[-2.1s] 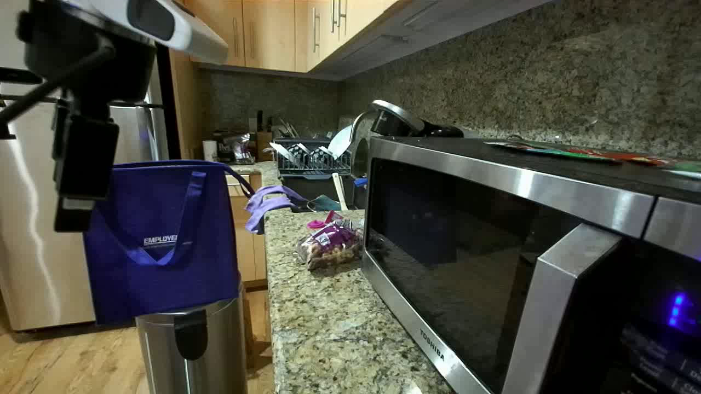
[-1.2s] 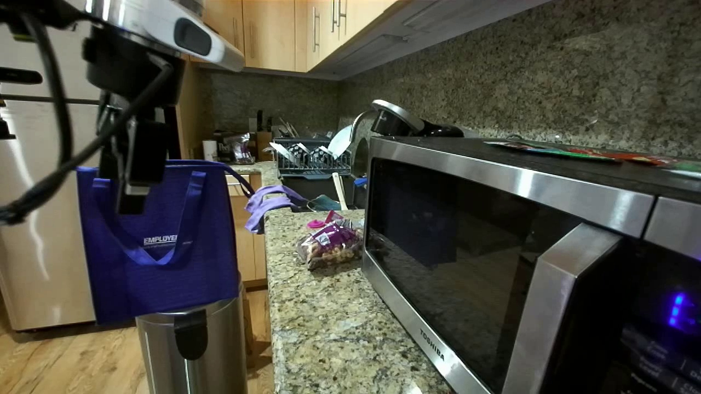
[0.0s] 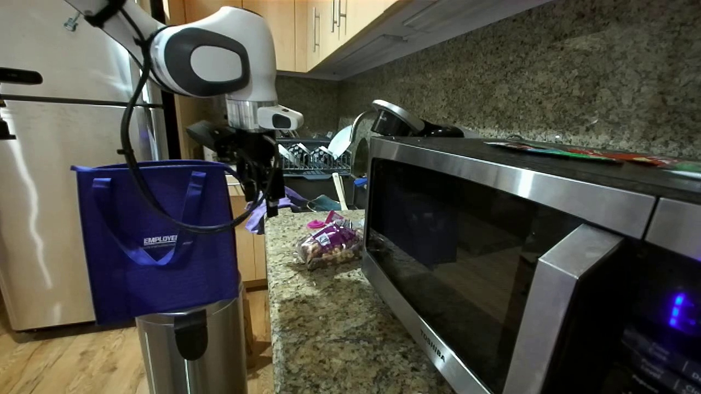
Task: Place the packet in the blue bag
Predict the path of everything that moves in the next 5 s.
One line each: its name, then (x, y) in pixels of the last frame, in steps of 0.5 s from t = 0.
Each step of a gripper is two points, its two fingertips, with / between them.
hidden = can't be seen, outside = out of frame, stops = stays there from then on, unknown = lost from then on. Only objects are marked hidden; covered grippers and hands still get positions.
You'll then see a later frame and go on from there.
gripper: (271, 216)/(252, 202) (310, 207)/(292, 196) (332, 223)/(316, 211) (323, 249)/(307, 235) (317, 250)/(299, 235) (324, 243)/(305, 231) (325, 244)/(314, 238) (307, 226)/(305, 226) (287, 190)/(282, 188) (289, 193)/(277, 189) (320, 198)/(302, 189)

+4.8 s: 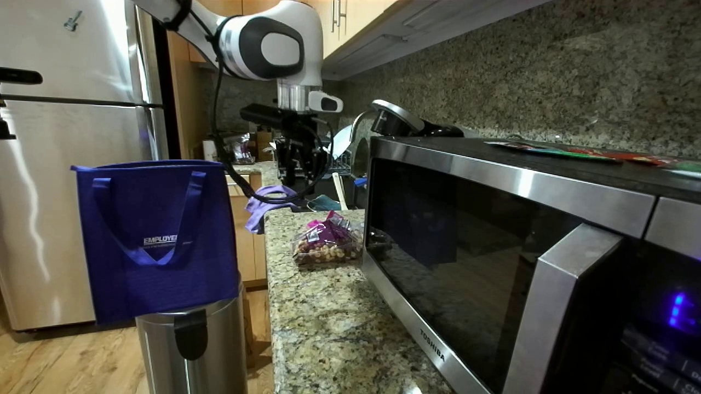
clear and purple snack packet: (326, 243) (326, 243) (326, 243) (326, 244) (327, 244) (328, 244) (329, 243) (324, 232) (297, 202) (270, 185) (242, 177)
gripper: (309, 194)/(292, 187) (333, 204)/(319, 191) (340, 221)/(331, 209) (321, 243)/(314, 231) (312, 243)/(303, 232) (323, 249)/(309, 234) (323, 247)/(312, 236) (320, 238)/(311, 231) (292, 201)/(283, 197) (259, 176)/(248, 172) (250, 176)/(239, 173)

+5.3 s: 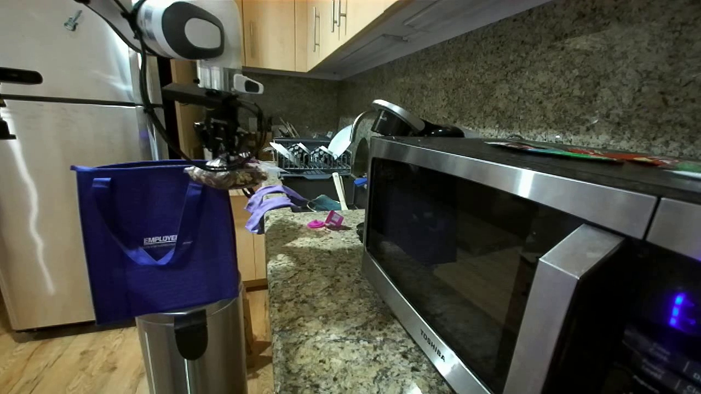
clear and purple snack packet: (227, 174) (224, 156) (216, 149) (204, 161) (220, 233) (226, 256) stops
blue tote bag: (159, 240) (159, 240) (159, 240) (161, 242) (164, 269) (164, 279) stops
gripper: (231, 170)/(219, 167) (229, 148)/(217, 148) (210, 145)/(198, 145) (202, 144)/(190, 143) (186, 125)/(172, 123) (191, 133)/(175, 129) (213, 161)/(181, 149) (226, 175)/(188, 161) (240, 173)/(203, 163) (234, 162)/(199, 161) (230, 161)/(196, 164)

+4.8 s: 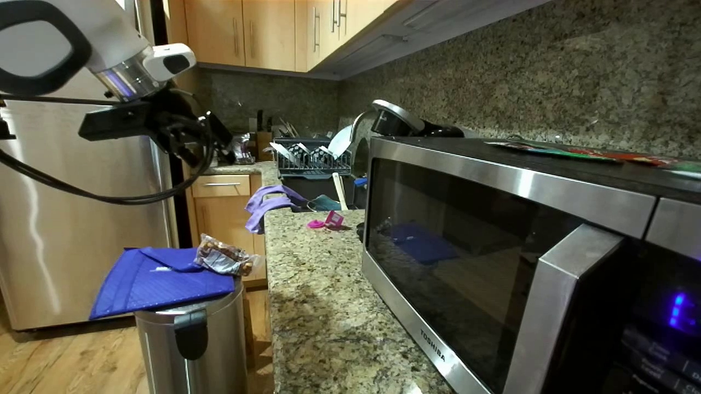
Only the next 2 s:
gripper: (231, 163)/(197, 165) (241, 159)/(210, 166) (201, 139)/(184, 159) (185, 146)/(168, 171) (186, 148)/(169, 172)

